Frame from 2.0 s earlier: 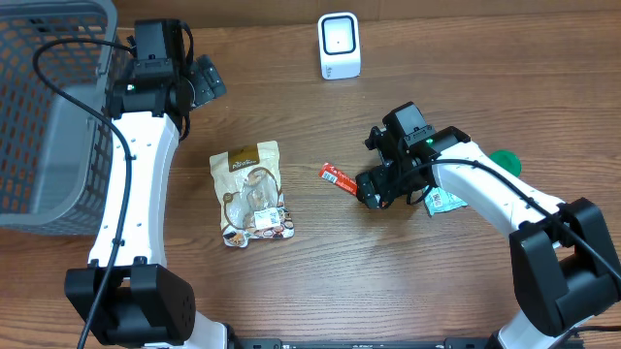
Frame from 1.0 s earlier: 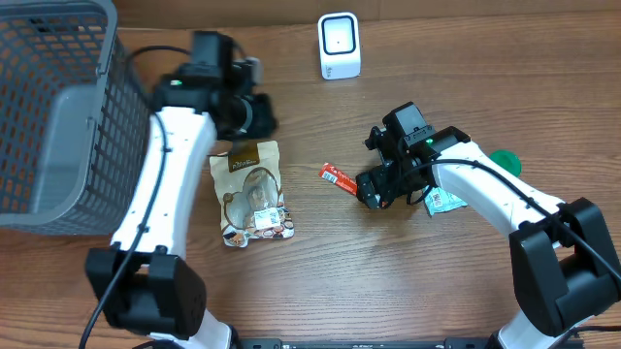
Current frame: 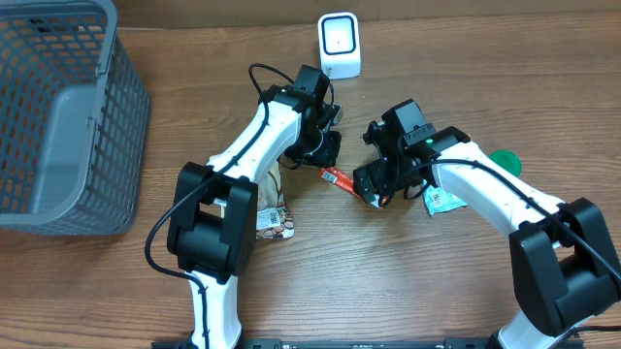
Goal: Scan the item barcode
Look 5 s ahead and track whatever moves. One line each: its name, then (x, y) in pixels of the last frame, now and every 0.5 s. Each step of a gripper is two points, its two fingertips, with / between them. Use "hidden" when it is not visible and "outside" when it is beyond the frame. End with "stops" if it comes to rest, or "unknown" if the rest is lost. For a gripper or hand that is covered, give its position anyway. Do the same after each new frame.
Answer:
red stick sachet: (351, 186) (351, 186) (351, 186) (351, 186) (353, 185) (361, 178) (362, 178) (362, 178) (366, 170) (372, 122) (373, 61)
robot's left gripper: (327, 163)/(331, 163) (317, 166)/(318, 166) (322, 171)/(322, 171) (326, 177)/(326, 177) (326, 177)/(326, 177) (326, 177)/(326, 177) (327, 175)/(327, 175) (261, 121)/(263, 120) (177, 139)/(222, 122) stops
robot's right gripper: (356, 189)/(393, 173) (362, 192)/(384, 183) (369, 189)/(388, 182) (370, 190)/(389, 183) (368, 198)/(384, 192) (371, 198)/(372, 197) (371, 199)/(372, 199) (372, 199)/(372, 199) (373, 195)/(373, 195) (383, 154)/(383, 154) (391, 83)/(391, 83)

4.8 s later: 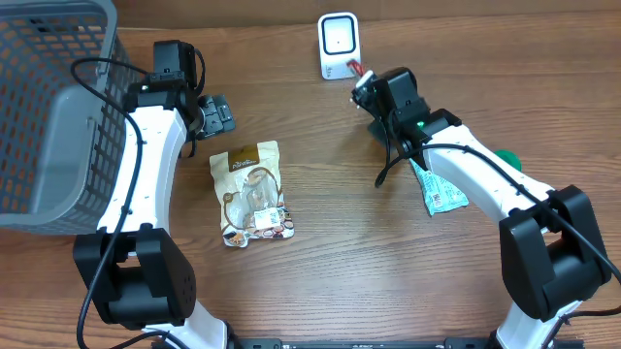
red stick sachet: (375, 80) (372, 32) (367, 37) (362, 42) (357, 47) (356, 46) (356, 41) (355, 41) (360, 32) (334, 28) (376, 60)
robot's right gripper: (390, 109)/(390, 109) (393, 46)/(393, 46) (389, 45)/(389, 45) (382, 43)/(382, 43) (378, 52)/(378, 52) (378, 53)/(378, 53) (374, 31)/(374, 31) (375, 49)/(375, 49) (378, 45)/(378, 45) (345, 41)/(345, 41) (401, 80)/(401, 80)

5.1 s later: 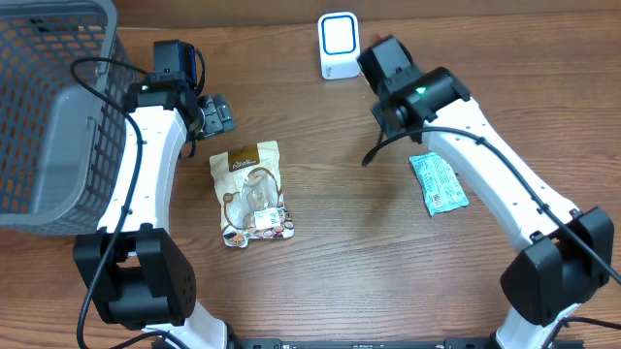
red stick sachet: (388, 68) (442, 161) (445, 172) stops
beige and brown snack pouch: (250, 193) (250, 193) (250, 193) (250, 193) (250, 193) (252, 192) (255, 190) (277, 186) (311, 187) (316, 203) (314, 214)
robot's right gripper: (409, 110)/(409, 110) (443, 179)/(443, 179) (437, 196)/(451, 193) (418, 186)/(446, 182) (320, 178)/(341, 174) (255, 189)/(279, 178) (262, 204)/(286, 193) (302, 191)/(328, 183) (340, 186)/(371, 183) (331, 225)/(364, 223) (311, 206)/(344, 199)

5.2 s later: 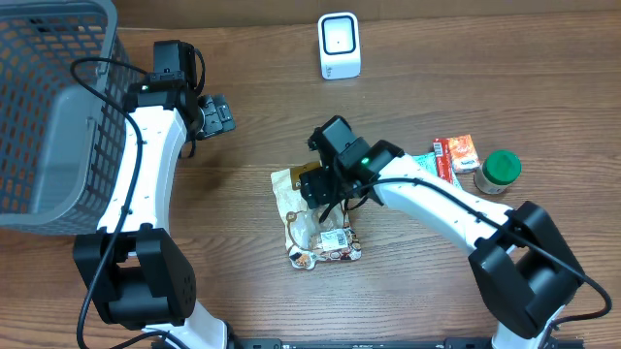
beige and brown snack pouch: (314, 214) (314, 214) (324, 206) (328, 202) (332, 199) (335, 197) (334, 196) stops
robot's right gripper: (303, 195)/(335, 184) (308, 202)/(345, 186) (336, 193)/(376, 187) (348, 182)/(393, 187) (349, 207)/(379, 216) (328, 226)/(356, 243) (302, 222)/(327, 235) (307, 217)/(323, 220) (336, 223)/(336, 223) (331, 247)/(331, 247) (325, 243)/(325, 243)

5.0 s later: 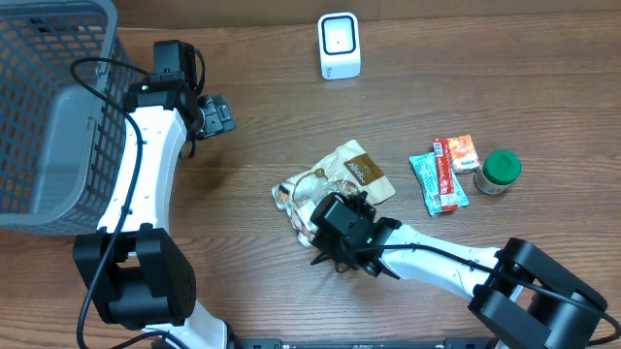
robot's left gripper: (176, 139)/(220, 122) (176, 139)/(220, 122) (194, 140)/(234, 123) (275, 181)/(302, 175) (276, 206)/(304, 199) (278, 202)/(306, 195) (281, 206)/(306, 199) (293, 204)/(303, 201) (294, 203)/(296, 203) (297, 188)/(297, 188) (294, 182)/(294, 182)
robot's right gripper: (325, 243)/(325, 243) (318, 225)/(321, 226) (358, 191)/(389, 193) (360, 202)/(394, 197) (350, 184)/(385, 178) (349, 183)/(385, 177) (347, 182)/(384, 175) (350, 188)/(387, 182) (356, 181)/(391, 179) (361, 173)/(394, 176) (355, 167)/(385, 173)

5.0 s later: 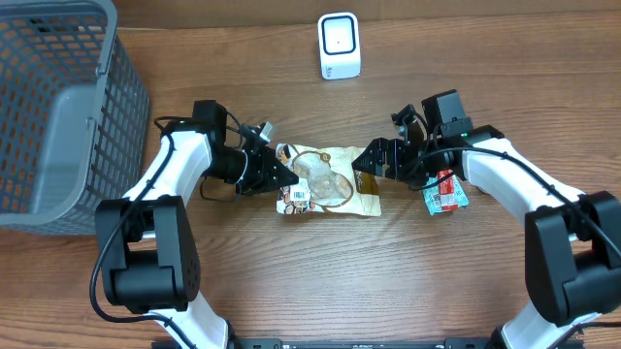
beige and brown snack pouch: (328, 180) (341, 188) (338, 188) (337, 188) (340, 186) (340, 184) (336, 179) (332, 174) (329, 166) (329, 164) (331, 156)
robot's left gripper: (294, 182)/(294, 182) (292, 183)/(295, 181) (274, 190)/(304, 182) (290, 191)/(320, 186) (302, 193)/(321, 188) (311, 191)/(311, 191) (292, 182)/(292, 182) (297, 178)/(297, 178) (297, 178)/(297, 178) (292, 178)/(298, 172) (270, 151)/(290, 140)
robot's right gripper: (355, 167)/(385, 173) (350, 179)/(379, 187) (346, 183)/(377, 190) (346, 182)/(377, 190) (346, 182)/(377, 190) (346, 184)/(377, 189) (368, 166)/(397, 177) (357, 164)/(384, 173) (337, 168)/(353, 172) (336, 170)/(342, 171) (343, 168)/(344, 168)

